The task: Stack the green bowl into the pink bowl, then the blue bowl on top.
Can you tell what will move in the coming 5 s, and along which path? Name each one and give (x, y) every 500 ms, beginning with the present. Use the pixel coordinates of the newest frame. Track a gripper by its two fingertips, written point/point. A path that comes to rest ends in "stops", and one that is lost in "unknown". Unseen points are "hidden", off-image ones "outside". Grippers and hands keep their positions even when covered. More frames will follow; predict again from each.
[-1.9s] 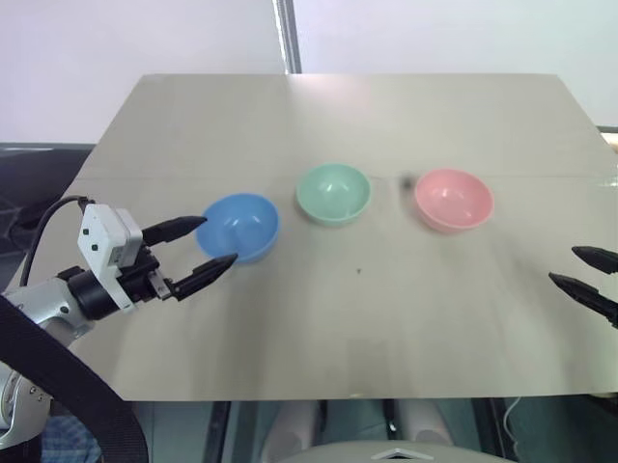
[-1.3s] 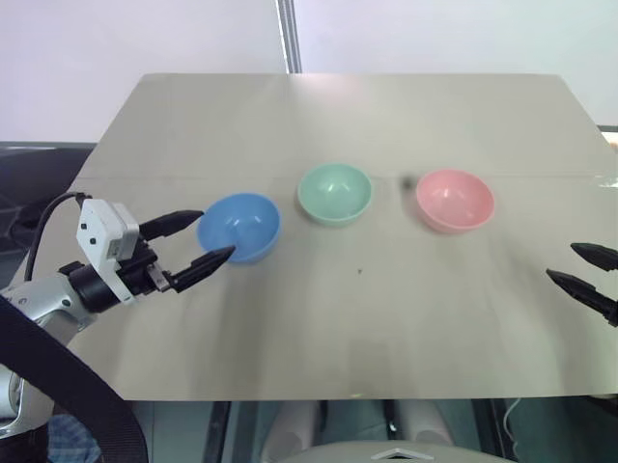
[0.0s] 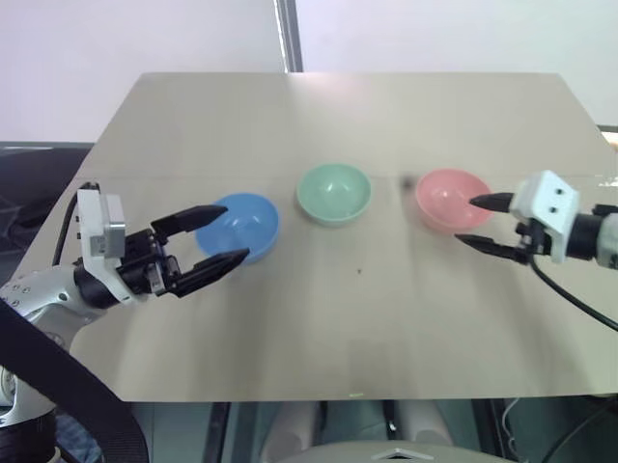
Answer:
pink bowl: (454, 201) (456, 200) (430, 212) (380, 238) (376, 248) (374, 254) stops
left gripper: (229, 208)/(250, 250) (236, 212)/(255, 255) (238, 213)/(257, 255) (239, 209)/(257, 254) (239, 211)/(256, 254) (236, 210)/(256, 251) (231, 225)/(252, 261) (245, 205)/(265, 243) (291, 162)/(303, 206) (309, 179)/(314, 211) (327, 195)/(324, 217)
right gripper: (468, 201)/(454, 234) (455, 213)/(441, 235) (435, 234)/(419, 252) (388, 269)/(376, 284) (398, 246)/(391, 279) (445, 218)/(439, 260) (482, 218)/(475, 259) (496, 215)/(489, 256) (493, 212)/(485, 253) (495, 210)/(486, 251) (498, 208)/(487, 249)

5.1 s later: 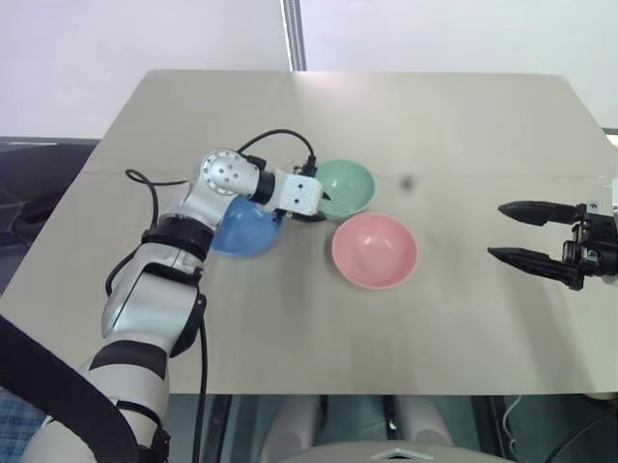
green bowl: (335, 194) (334, 179) (358, 176) (373, 221) (372, 242) (372, 249) stops
blue bowl: (238, 227) (238, 227) (238, 227) (238, 227) (238, 227) (238, 227) (238, 227) (244, 224) (265, 208) (311, 199) (378, 220)
left gripper: (331, 199)/(326, 218) (324, 198)/(327, 210) (339, 206)/(341, 215) (344, 252)/(341, 258) (360, 254)/(336, 277) (332, 231)/(310, 264) (270, 226)/(259, 261) (249, 249)/(244, 275) (258, 226)/(263, 242) (299, 212)/(302, 234) (362, 228)/(352, 256)
right gripper: (498, 207)/(487, 249) (499, 208)/(487, 250) (501, 208)/(489, 249) (505, 205)/(492, 247) (505, 206)/(492, 248) (505, 206)/(492, 248) (504, 199)/(494, 244) (505, 191)/(497, 240) (507, 192)/(499, 243) (509, 194)/(501, 245) (511, 198)/(502, 249)

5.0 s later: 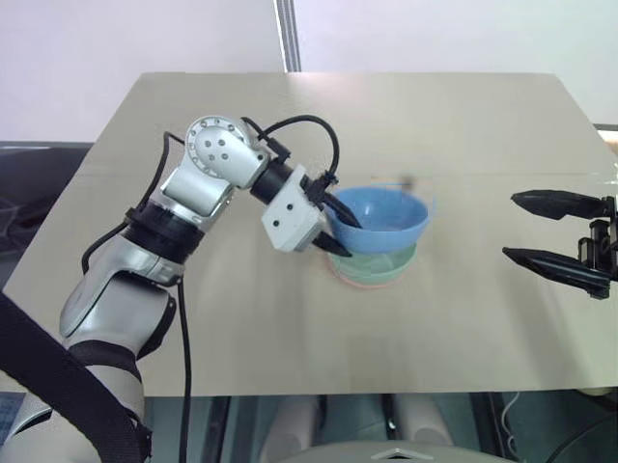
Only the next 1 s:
blue bowl: (378, 220) (371, 237) (371, 237)
left gripper: (362, 228)/(352, 256) (363, 201)/(333, 248) (231, 210)/(238, 253)

